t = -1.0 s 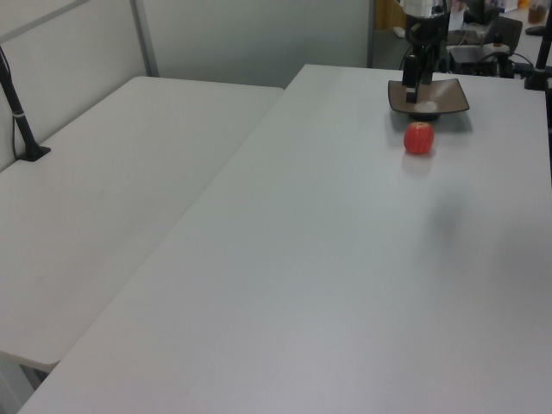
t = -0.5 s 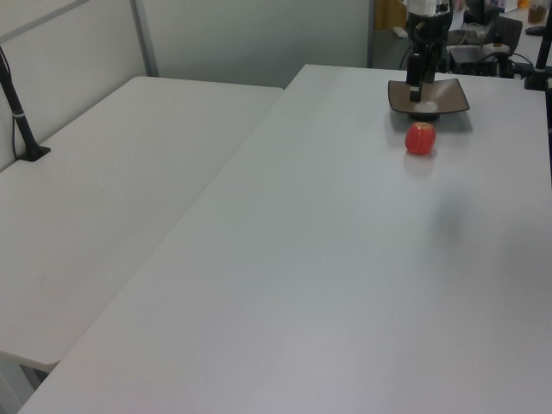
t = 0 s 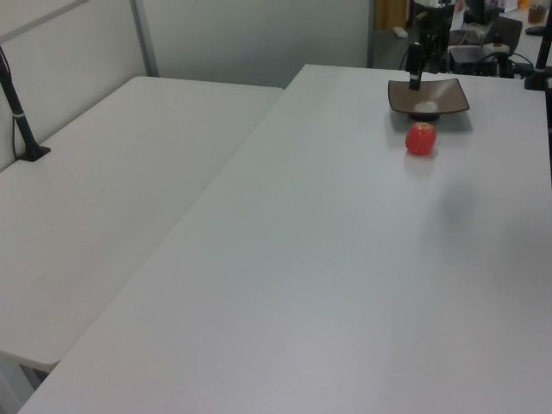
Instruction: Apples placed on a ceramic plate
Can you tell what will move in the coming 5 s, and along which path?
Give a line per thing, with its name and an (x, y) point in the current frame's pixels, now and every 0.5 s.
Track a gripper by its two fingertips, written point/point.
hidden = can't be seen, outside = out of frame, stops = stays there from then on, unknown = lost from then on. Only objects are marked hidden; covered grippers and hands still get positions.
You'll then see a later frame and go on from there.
red apple: (421, 139) (421, 139) (421, 139) (421, 139) (421, 139) (420, 139) (415, 135) (414, 111) (425, 82) (420, 89) (437, 96)
gripper: (433, 74)/(416, 89) (447, 79)/(424, 91) (438, 98)/(415, 109) (433, 115)/(411, 127) (433, 121)/(411, 134) (430, 126)/(409, 139) (426, 129)/(410, 139) (421, 101)/(404, 109) (436, 73)/(418, 80) (442, 74)/(417, 84) (440, 76)/(416, 87)

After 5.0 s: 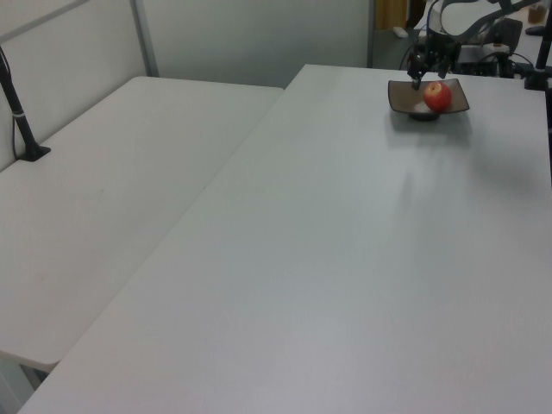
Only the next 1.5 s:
red apple: (437, 96) (418, 95) (424, 95) (424, 95)
gripper: (440, 76)/(416, 87) (456, 66)/(440, 82) (460, 68)/(452, 85) (440, 84)/(431, 103)

